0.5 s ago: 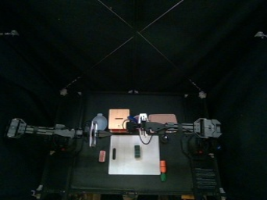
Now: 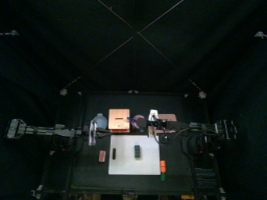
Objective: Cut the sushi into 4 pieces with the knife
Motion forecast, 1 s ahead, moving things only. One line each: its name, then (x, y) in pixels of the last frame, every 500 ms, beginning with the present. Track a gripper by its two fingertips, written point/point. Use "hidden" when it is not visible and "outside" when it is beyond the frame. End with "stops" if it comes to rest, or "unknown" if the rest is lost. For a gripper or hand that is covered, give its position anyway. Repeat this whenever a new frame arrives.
red knife: (128, 133) (137, 134) (139, 135)
left gripper: (111, 132)/(111, 135) (113, 127)/(113, 139) (124, 128)/(125, 139)
right gripper: (137, 132)/(137, 134) (145, 133)/(145, 135) (146, 134)/(146, 136)

